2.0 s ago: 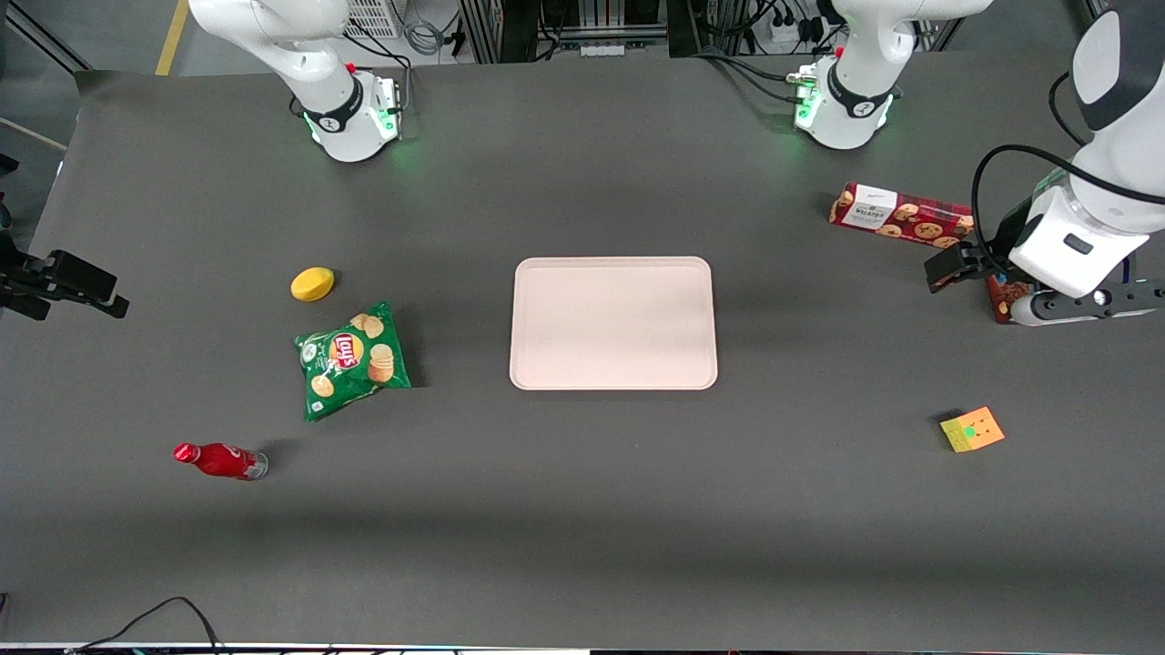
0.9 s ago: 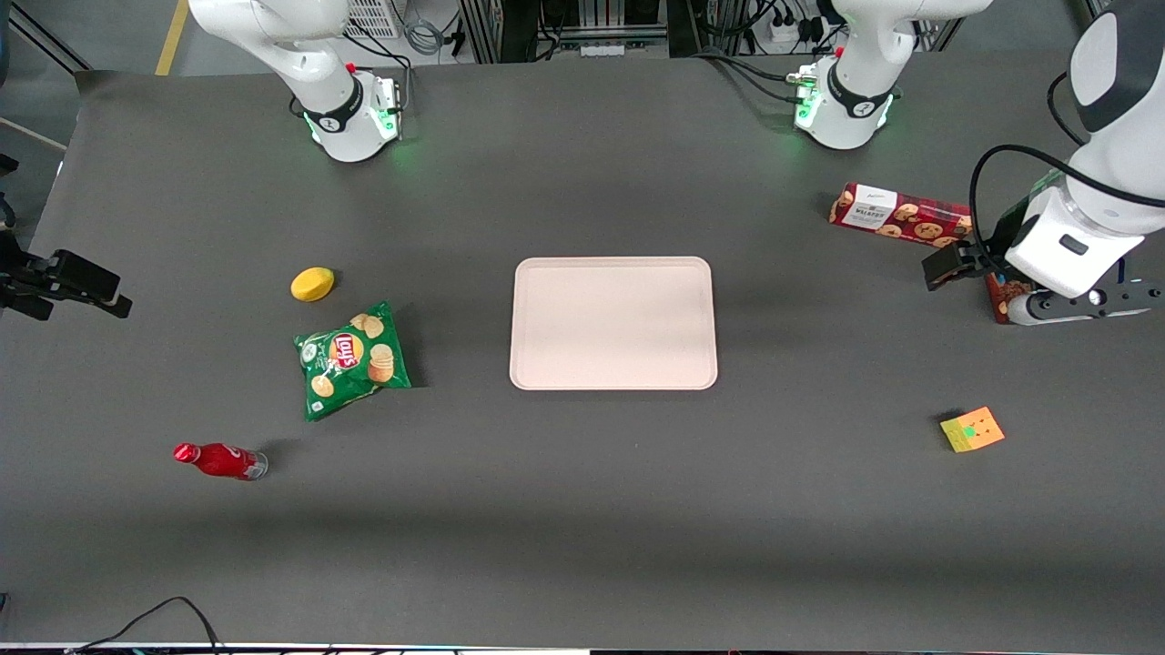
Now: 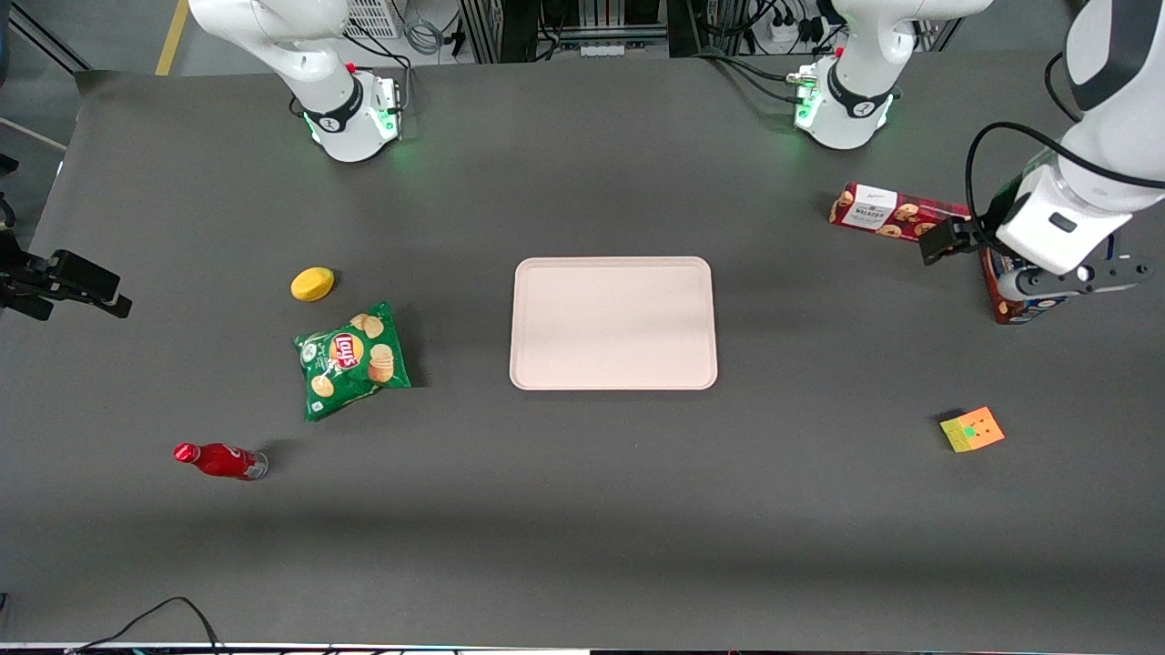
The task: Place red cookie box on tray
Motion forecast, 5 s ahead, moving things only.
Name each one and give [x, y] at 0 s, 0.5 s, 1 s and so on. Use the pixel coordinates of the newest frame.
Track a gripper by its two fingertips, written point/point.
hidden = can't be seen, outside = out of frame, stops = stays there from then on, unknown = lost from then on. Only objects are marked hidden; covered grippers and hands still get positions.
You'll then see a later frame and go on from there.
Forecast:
gripper: [928, 256]/[998, 248] [934, 211]/[1002, 206] [940, 178]/[1006, 190] [965, 178]/[1010, 222] [973, 181]/[996, 232] [960, 187]/[968, 236] [940, 188]/[943, 235] [934, 187]/[935, 232] [927, 199]/[927, 243] [934, 191]/[937, 235] [927, 186]/[929, 230]

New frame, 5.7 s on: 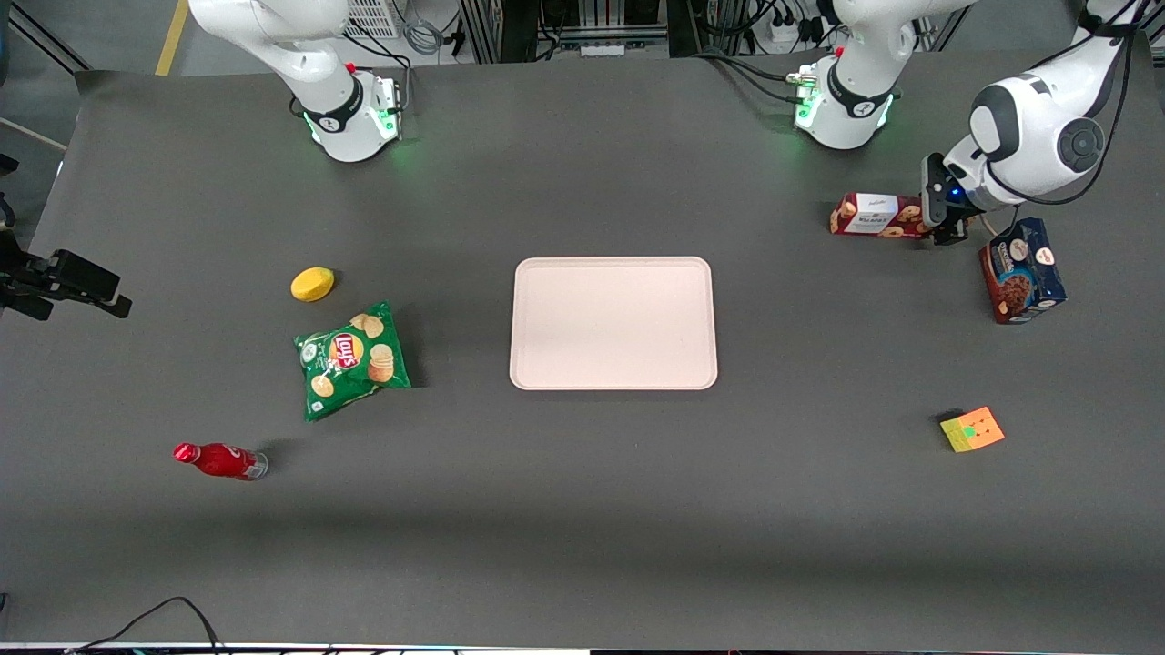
red cookie box: [899, 217] [907, 218] [934, 219] [978, 193] [913, 196] [819, 207] [731, 205] [669, 224] [676, 283] [689, 320] [695, 339]
gripper: [923, 194]/[925, 234] [926, 209]/[928, 228] [969, 216]/[969, 238] [1034, 182]/[1039, 208] [944, 159]/[961, 183] [840, 152]/[863, 169] [720, 144]/[747, 150] [651, 176]/[675, 178] [654, 236]/[675, 238] [668, 281]/[688, 283] [675, 304]/[695, 305]

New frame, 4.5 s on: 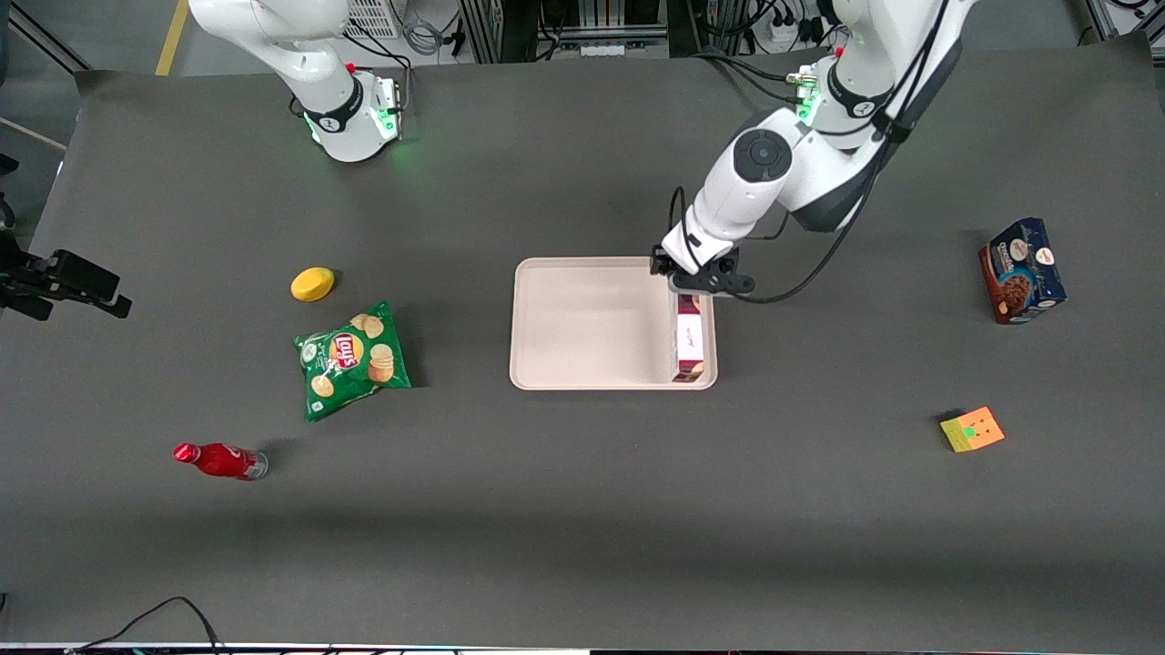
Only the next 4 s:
gripper: [668, 278]/[688, 280] [676, 304]/[696, 305] [669, 298]/[689, 299] [670, 294]/[691, 295] [660, 290]/[706, 292] [673, 302]/[722, 304] [703, 261]/[772, 264] [896, 228]/[978, 227] [920, 240]/[994, 239]

